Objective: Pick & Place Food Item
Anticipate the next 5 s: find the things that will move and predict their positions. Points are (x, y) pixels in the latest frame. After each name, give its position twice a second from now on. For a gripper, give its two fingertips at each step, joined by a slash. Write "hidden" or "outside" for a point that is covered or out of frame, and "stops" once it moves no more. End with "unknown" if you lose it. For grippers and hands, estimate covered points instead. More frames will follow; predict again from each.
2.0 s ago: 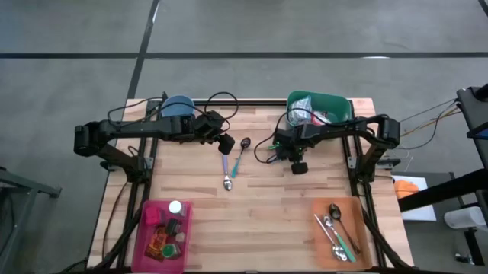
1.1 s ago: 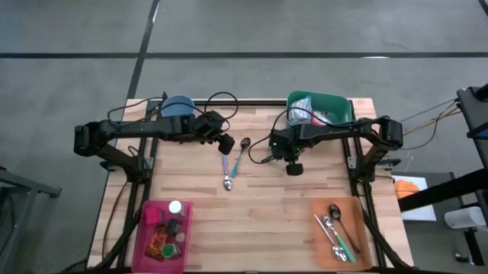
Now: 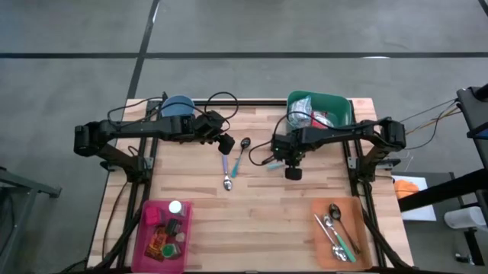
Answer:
robot's right gripper: (288, 163)/(288, 163) (285, 164)/(285, 160) (281, 165)/(282, 158) (269, 167)/(269, 159) (266, 171)/(265, 163) (267, 172)/(266, 165) (266, 174)/(266, 166) (267, 175)/(266, 167) (270, 175)/(269, 167) stops

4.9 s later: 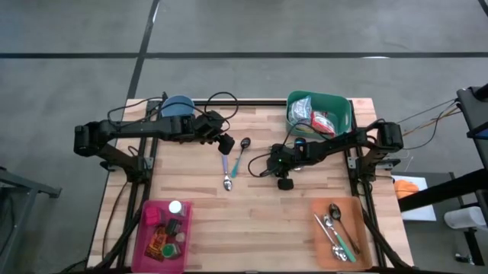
robot's right gripper: (270, 172)/(270, 171) (270, 172)/(270, 170) (268, 170)/(268, 167) (275, 175)/(275, 172) (292, 193)/(293, 190) (317, 209)/(319, 207) (332, 218)/(335, 217) (330, 219)/(332, 218) (328, 220)/(333, 218) (326, 220)/(334, 216) (317, 215)/(324, 208)

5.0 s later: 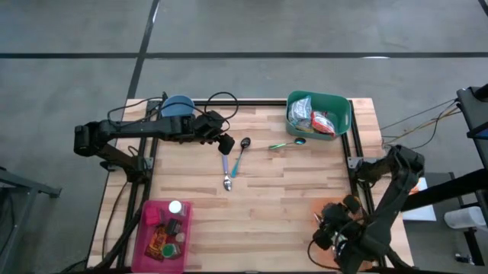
robot's right gripper: (317, 215)/(324, 208) (302, 195)/(305, 186) (288, 177)/(288, 168) (290, 158)/(290, 150) (292, 152)/(292, 145) (290, 147)/(290, 140) (291, 145)/(291, 138) (291, 147)/(288, 140) (293, 148)/(290, 141) (292, 144)/(289, 137) (291, 143)/(287, 137)

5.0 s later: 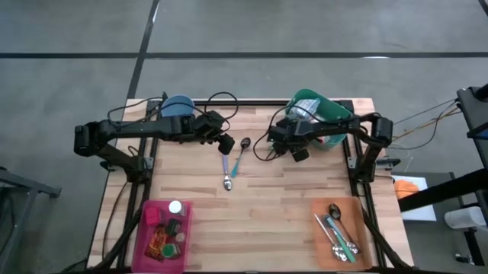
metallic green spoon: (288, 144) (288, 144) (288, 144) (288, 144) hidden hidden hidden (276, 144) (278, 156) (288, 176) (308, 201)
robot's right gripper: (291, 143)/(287, 137) (291, 146)/(287, 140) (291, 145)/(287, 139) (291, 146)/(287, 140) (290, 145)/(290, 145) (289, 145)/(289, 145) (286, 146)/(286, 145) (281, 146)/(281, 146) (280, 159)/(280, 159) (292, 180)/(292, 180) (313, 206)/(313, 206)

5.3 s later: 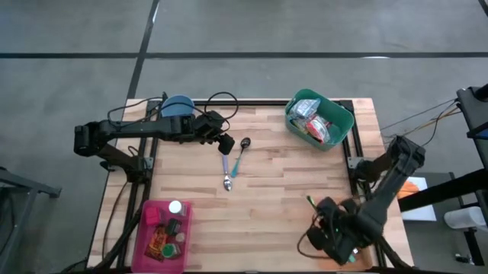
metallic green spoon: (320, 216) (332, 233) (334, 237) (333, 239) stops
robot's right gripper: (322, 223)/(322, 223) (336, 238)/(337, 238) (336, 241)/(337, 241) (336, 240)/(336, 240) (333, 243)/(339, 241) (331, 240)/(337, 236) (313, 212)/(317, 206) (292, 196)/(294, 189) (283, 182)/(284, 175) (281, 164)/(282, 157) (280, 153)/(281, 146)

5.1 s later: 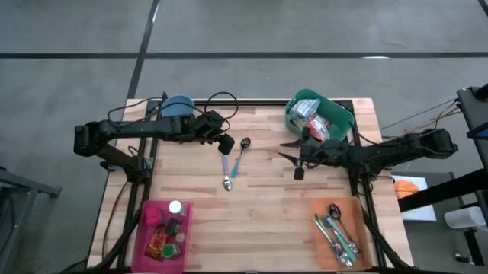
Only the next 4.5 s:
robot's right gripper: (278, 152)/(279, 146) (258, 150)/(259, 144) (246, 153)/(245, 148) (242, 157)/(240, 152) (245, 156)/(241, 150) (244, 156)/(240, 149) (244, 155)/(239, 149) stops

